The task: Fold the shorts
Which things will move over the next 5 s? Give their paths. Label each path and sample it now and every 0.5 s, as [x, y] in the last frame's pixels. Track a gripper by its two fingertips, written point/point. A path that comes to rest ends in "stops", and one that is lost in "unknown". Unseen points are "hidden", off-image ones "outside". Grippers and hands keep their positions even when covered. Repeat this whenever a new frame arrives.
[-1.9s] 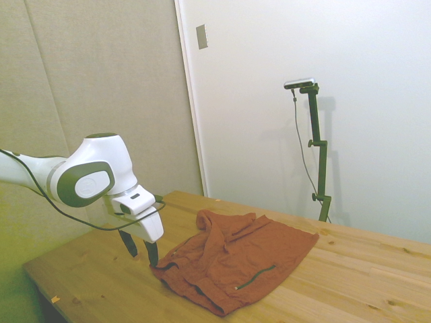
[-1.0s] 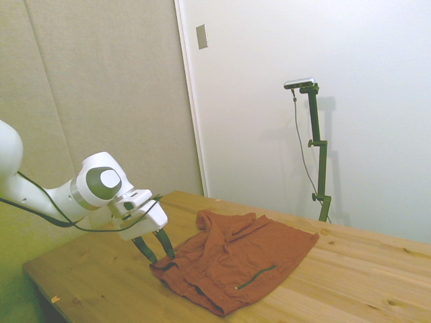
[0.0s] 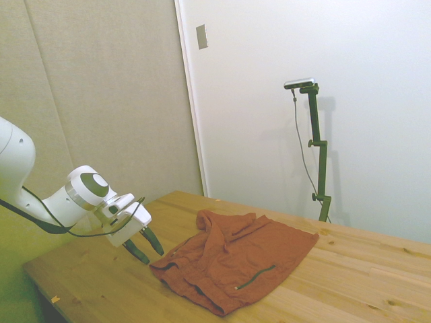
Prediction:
rust-orange shorts: [234, 258] [234, 258] [234, 258] [234, 258] [230, 259] [225, 259] [228, 258] [230, 258] [237, 263] stops
gripper: [161, 252]/[148, 260] [164, 255]/[151, 263] [162, 259]/[152, 265] [159, 265]/[156, 267] [153, 268]/[153, 268] [144, 256]/[144, 256] [161, 244]/[161, 244] [178, 227]/[178, 227] [203, 254]/[203, 254] [216, 297]/[216, 297] [227, 303]/[217, 293]

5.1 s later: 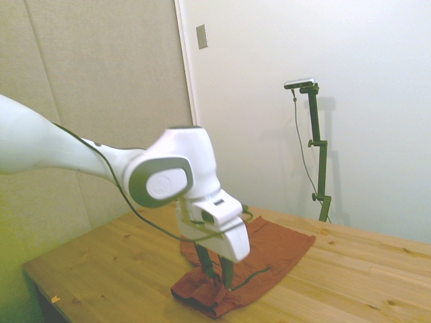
gripper: [226, 289]/[216, 281] [203, 235]/[184, 242] [188, 224]/[174, 239] [187, 227]/[173, 241] [196, 227]/[183, 241] [202, 225]/[189, 238] [205, 223]/[192, 235] [204, 226]/[194, 235] [202, 231]/[197, 235] [200, 234]/[200, 235] [204, 222]/[204, 222]

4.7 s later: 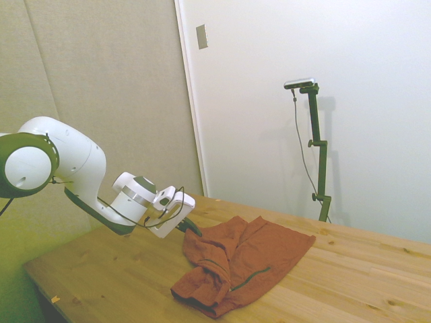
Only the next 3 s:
gripper: [200, 234]/[200, 234] [212, 212]/[212, 212] [242, 201]/[242, 201] [269, 194]/[269, 194] [306, 215]/[306, 215] [306, 207]/[298, 210] [206, 217]/[191, 215]

